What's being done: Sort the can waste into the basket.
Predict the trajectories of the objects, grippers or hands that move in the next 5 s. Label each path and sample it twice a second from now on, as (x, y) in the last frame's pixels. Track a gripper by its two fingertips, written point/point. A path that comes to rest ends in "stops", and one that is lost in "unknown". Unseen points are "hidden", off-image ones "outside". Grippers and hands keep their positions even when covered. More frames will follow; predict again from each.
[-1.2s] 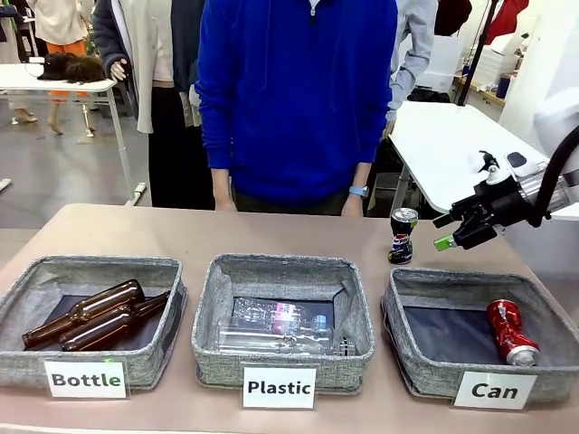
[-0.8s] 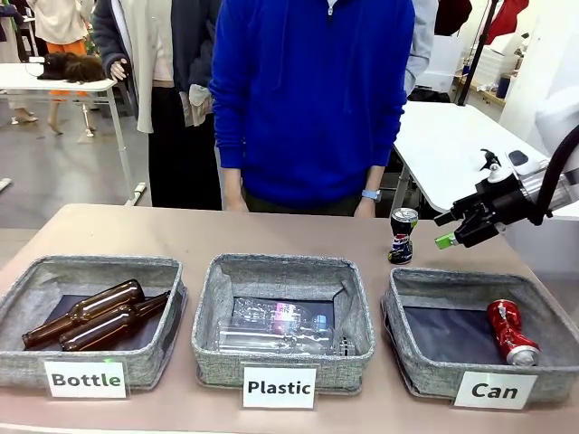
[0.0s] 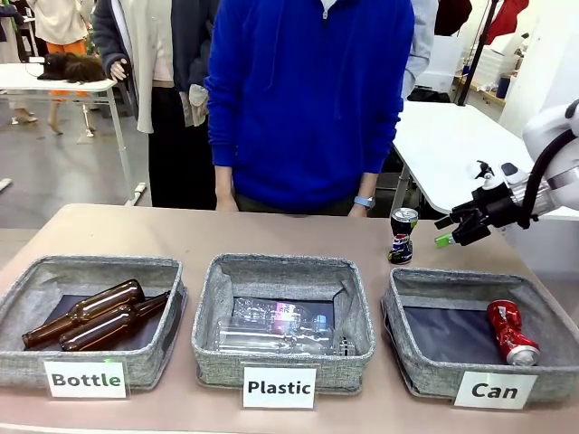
crushed black Pepsi can: (403, 236) (403, 236) (403, 236) (403, 236) (403, 236) (403, 236) (402, 233) (410, 222) (424, 207) (451, 226) (481, 253)
robot's right gripper: (435, 227)/(435, 243) (418, 228)/(419, 242) (403, 235)/(407, 251) (395, 239)/(401, 256) (386, 233)/(395, 248) (381, 231)/(386, 238) (383, 234)/(384, 236) (384, 235)/(385, 236) (398, 217)/(398, 217) (441, 244)/(441, 244) (497, 307)/(497, 307)

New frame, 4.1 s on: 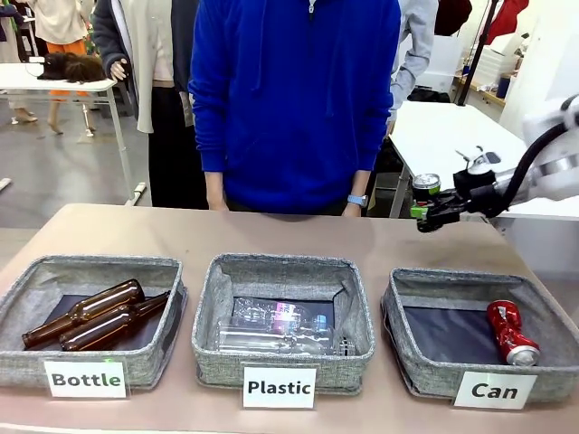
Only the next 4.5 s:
crushed black Pepsi can: (427, 203) (457, 231) (486, 259) (506, 289) (487, 329) (477, 354) stops
robot's right gripper: (405, 214)/(405, 214) (453, 259)/(453, 259) (503, 313)/(503, 313) (506, 305)/(523, 323) (504, 300)/(524, 322) (478, 275)/(496, 289) (469, 204)/(481, 191) (475, 205)/(491, 183) (474, 199)/(490, 178) (474, 199)/(490, 178)

